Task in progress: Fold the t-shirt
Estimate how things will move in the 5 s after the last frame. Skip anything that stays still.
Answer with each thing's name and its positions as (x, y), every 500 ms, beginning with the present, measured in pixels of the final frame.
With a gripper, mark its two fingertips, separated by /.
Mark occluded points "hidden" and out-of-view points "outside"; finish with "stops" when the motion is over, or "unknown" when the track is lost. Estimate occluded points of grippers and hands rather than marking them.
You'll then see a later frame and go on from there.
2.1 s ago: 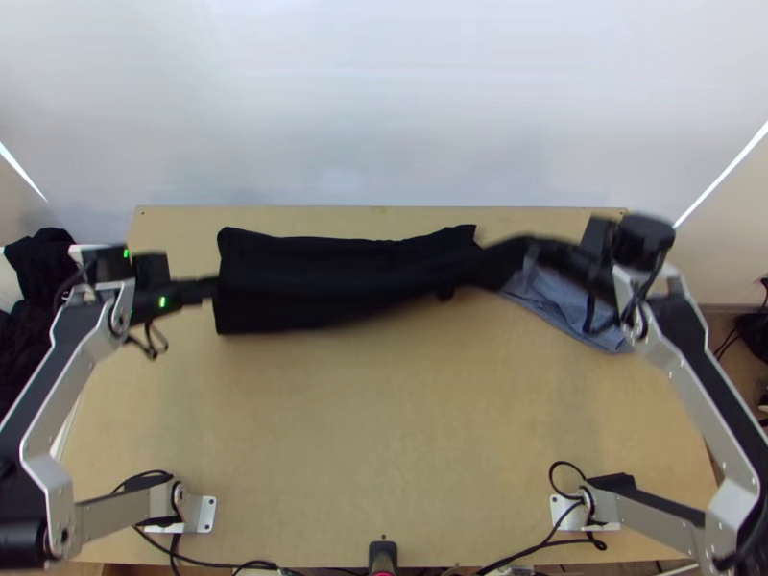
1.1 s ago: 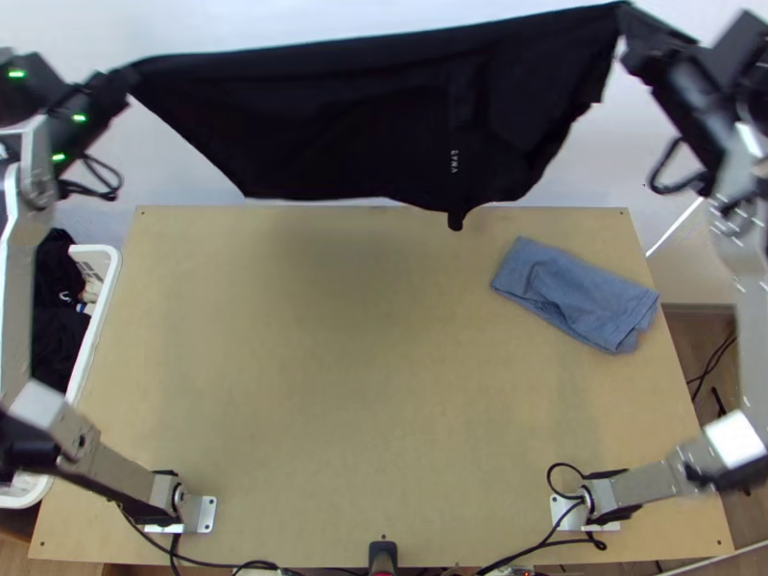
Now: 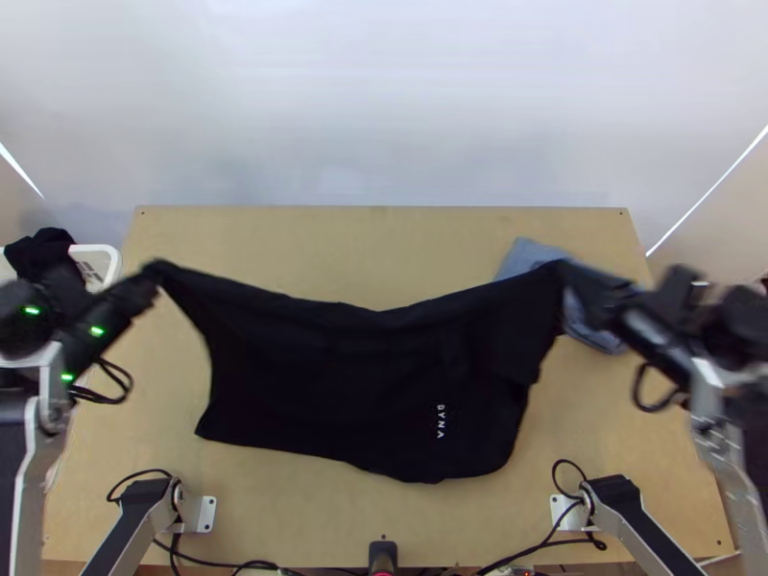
black t-shirt: (366, 372) (360, 362) (358, 230) (359, 255) (360, 319) (362, 383) (361, 383) (360, 366) (357, 350) (354, 339) (352, 338)
robot's left gripper: (161, 264)/(161, 264) (198, 269)/(198, 269) (162, 146)/(162, 146) (100, 98)/(100, 98) (71, 206)/(71, 206) (142, 257)/(142, 257) (187, 271)/(187, 271) (203, 258)/(203, 258) (208, 256)/(208, 256) (211, 242)/(211, 242) (214, 245)/(214, 245)
robot's right gripper: (559, 260)/(559, 260) (503, 260)/(503, 260) (534, 114)/(534, 114) (612, 76)/(612, 76) (649, 232)/(649, 232) (553, 257)/(553, 257) (493, 256)/(493, 256) (476, 251)/(476, 251) (495, 230)/(496, 230) (490, 226)/(491, 226) (483, 228)/(483, 228)

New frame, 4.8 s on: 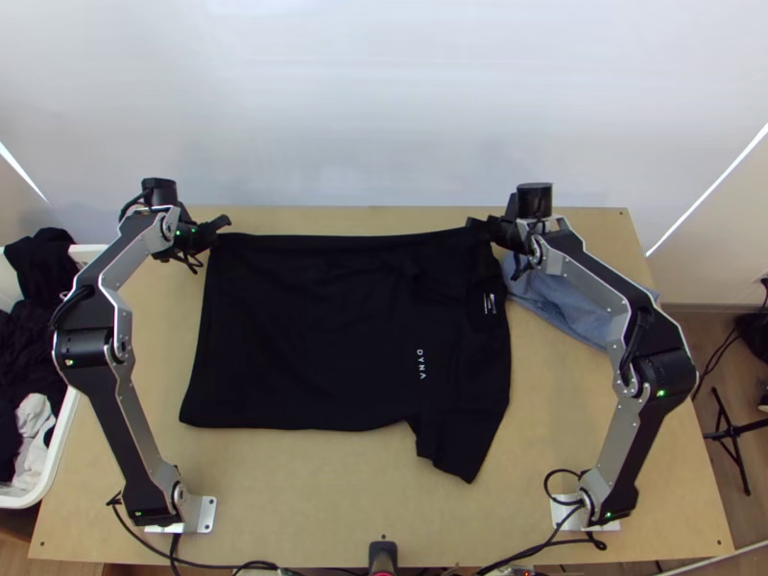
robot's left gripper: (214, 242)/(214, 242) (215, 249)/(215, 249) (208, 255)/(208, 255) (204, 266)/(204, 266) (206, 281)/(206, 281) (208, 293)/(208, 293) (194, 294)/(223, 288) (184, 291)/(218, 283) (187, 289)/(221, 281) (175, 293)/(212, 287) (171, 294)/(208, 289)
robot's right gripper: (483, 226)/(483, 226) (488, 234)/(488, 234) (497, 243)/(497, 243) (493, 264)/(494, 264) (490, 279)/(491, 279) (492, 295)/(492, 295) (488, 295)/(518, 302) (515, 374)/(549, 394) (506, 427)/(539, 445) (482, 431)/(495, 435) (484, 421)/(496, 424)

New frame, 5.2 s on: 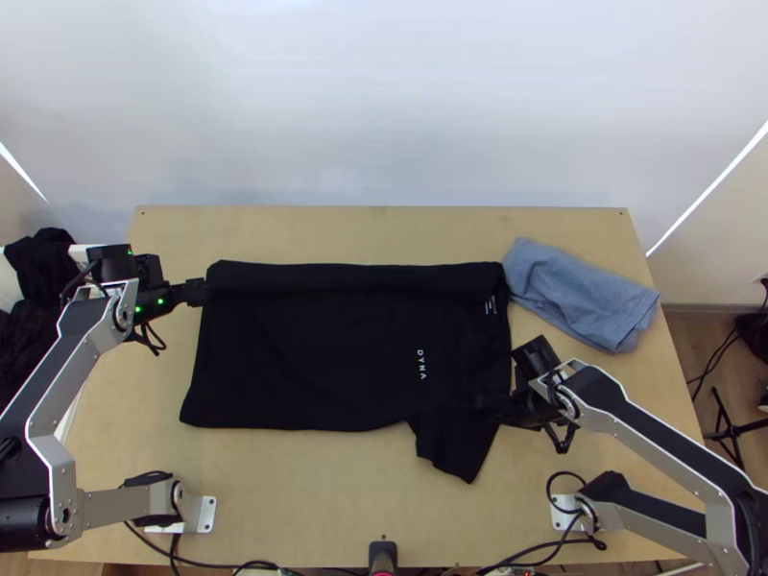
black t-shirt: (352, 350) (352, 350) (352, 350) (352, 350) (352, 350) (352, 350) (353, 349) (355, 346) (357, 341) (358, 325) (357, 312)
robot's left gripper: (171, 293)/(209, 288) (173, 294)/(210, 289) (163, 309)/(201, 309) (176, 380)/(205, 395) (180, 417)/(200, 438) (181, 420)/(196, 438) (189, 420)/(196, 428) (194, 417)/(194, 417) (191, 394)/(191, 394) (188, 356)/(188, 356) (189, 323)/(189, 323)
robot's right gripper: (488, 420)/(501, 422) (492, 425)/(506, 427) (484, 426)/(486, 426) (484, 426)/(484, 426) (486, 424)/(487, 424) (489, 424)/(489, 424) (488, 426)/(488, 426) (490, 414)/(490, 414) (500, 387)/(500, 387) (505, 362)/(505, 362) (503, 321)/(503, 322)

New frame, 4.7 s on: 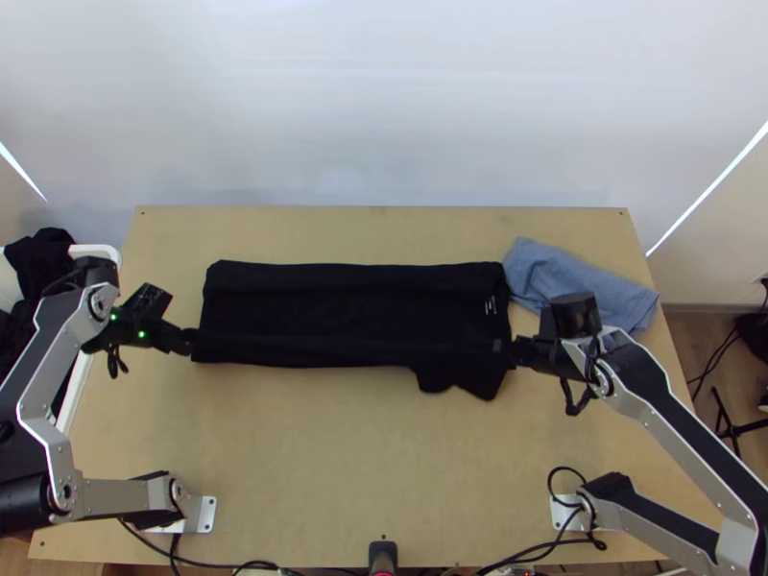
black t-shirt: (358, 319) (356, 307) (356, 303) (356, 300) stops
robot's left gripper: (187, 340)/(187, 340) (189, 314)/(189, 314) (194, 285)/(194, 285) (206, 280)/(206, 280) (213, 282)/(213, 282) (207, 269)/(234, 266) (169, 286)/(197, 284) (188, 301)/(210, 300) (195, 298)/(216, 297) (217, 296)/(237, 296) (231, 298)/(239, 299)
robot's right gripper: (505, 350)/(505, 350) (500, 301)/(500, 301) (494, 275)/(494, 275) (491, 269)/(491, 269) (487, 266)/(487, 266) (476, 244)/(511, 255) (491, 255)/(530, 268) (490, 265)/(530, 279) (495, 269)/(535, 284) (501, 269)/(540, 285) (511, 266)/(550, 284)

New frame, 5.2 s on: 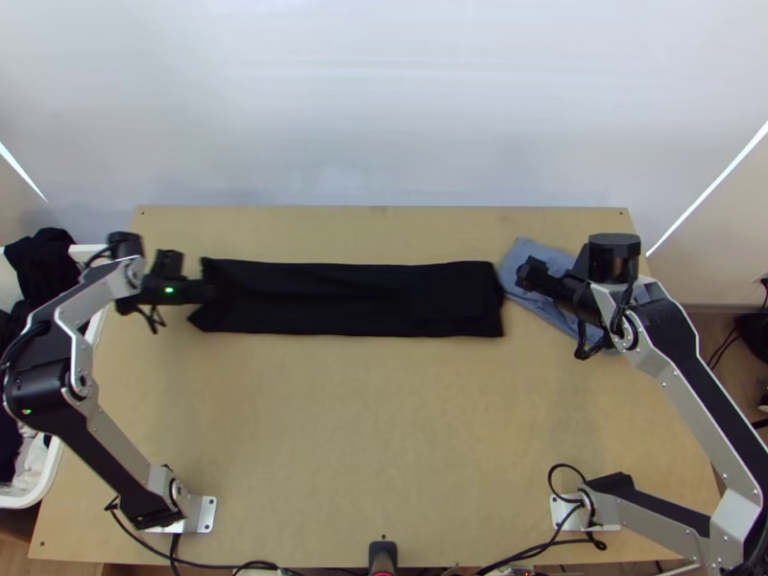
black t-shirt: (348, 299) (280, 299) (295, 295) (323, 291) (337, 291) (347, 290) stops
robot's left gripper: (215, 294)/(216, 294) (138, 296)/(139, 296) (207, 265)/(208, 264) (294, 251)/(295, 251) (348, 254)/(349, 254) (383, 267)/(396, 269) (388, 214)/(421, 215) (330, 200)/(363, 197) (314, 196)/(346, 192) (308, 195)/(340, 190) (305, 194)/(337, 189)
robot's right gripper: (515, 268)/(554, 286) (517, 272)/(556, 290) (517, 273)/(556, 292) (528, 268)/(566, 289) (529, 270)/(566, 292) (526, 273)/(562, 296) (470, 287)/(503, 306) (404, 272)/(431, 292) (392, 274)/(417, 293) (405, 276)/(434, 292) (382, 286)/(413, 299)

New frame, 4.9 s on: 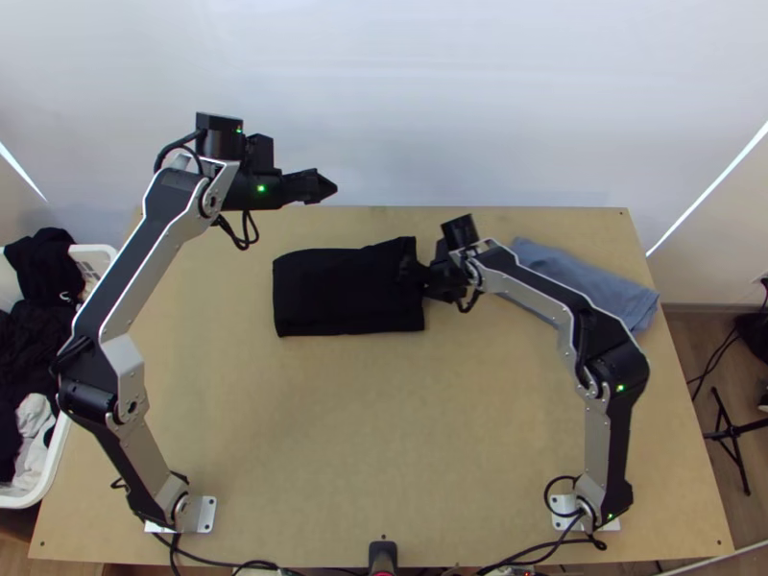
black t-shirt: (348, 289) (348, 288) (425, 257) (502, 227) (536, 230) (555, 246) (572, 263) (571, 267) stops
robot's left gripper: (307, 194)/(339, 190) (299, 194)/(331, 189) (295, 194)/(327, 188) (295, 194)/(327, 188) (296, 192)/(327, 187) (294, 189)/(326, 184) (290, 188)/(322, 183) (287, 190)/(319, 186) (283, 191)/(315, 186) (276, 188)/(308, 184) (276, 186)/(309, 182)
robot's right gripper: (389, 284)/(419, 298) (392, 284)/(395, 285) (435, 231)/(437, 233) (513, 197)/(516, 199) (559, 202)/(561, 205) (590, 239)/(592, 241) (622, 263)/(640, 283) (676, 272)/(721, 292) (634, 258)/(663, 291) (627, 275)/(648, 313) (612, 292)/(626, 315)

